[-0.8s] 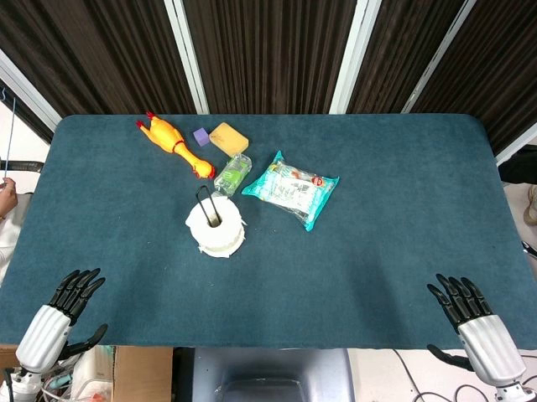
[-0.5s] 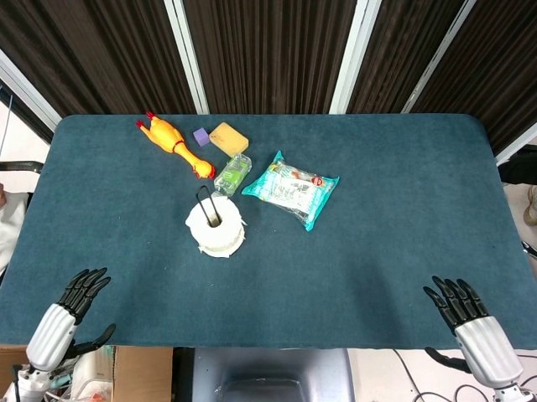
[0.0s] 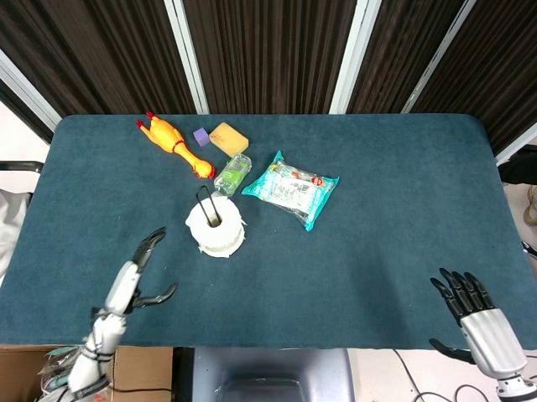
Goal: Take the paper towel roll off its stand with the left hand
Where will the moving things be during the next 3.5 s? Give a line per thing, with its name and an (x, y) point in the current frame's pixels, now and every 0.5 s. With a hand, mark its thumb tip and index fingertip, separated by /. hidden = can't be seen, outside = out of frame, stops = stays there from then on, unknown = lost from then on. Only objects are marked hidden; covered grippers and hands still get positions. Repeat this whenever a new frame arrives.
white paper towel roll: (216, 226) (216, 226) (222, 224) (218, 214) (162, 173) (107, 151) (124, 219) (152, 239)
black wire stand: (216, 224) (216, 224) (222, 221) (223, 219) stops
left robot hand: (176, 284)/(164, 234) (206, 255)/(193, 213) (223, 245)/(205, 204) (218, 229)/(201, 196) (163, 194)/(133, 155) (108, 176)/(72, 135) (122, 235)/(102, 203) (151, 257)/(133, 219)
right robot hand: (430, 340)/(431, 279) (434, 338)/(437, 276) (446, 338)/(454, 275) (449, 340)/(457, 276) (447, 342)/(455, 278) (446, 344)/(451, 281) (437, 344)/(441, 281) (436, 344)/(440, 281)

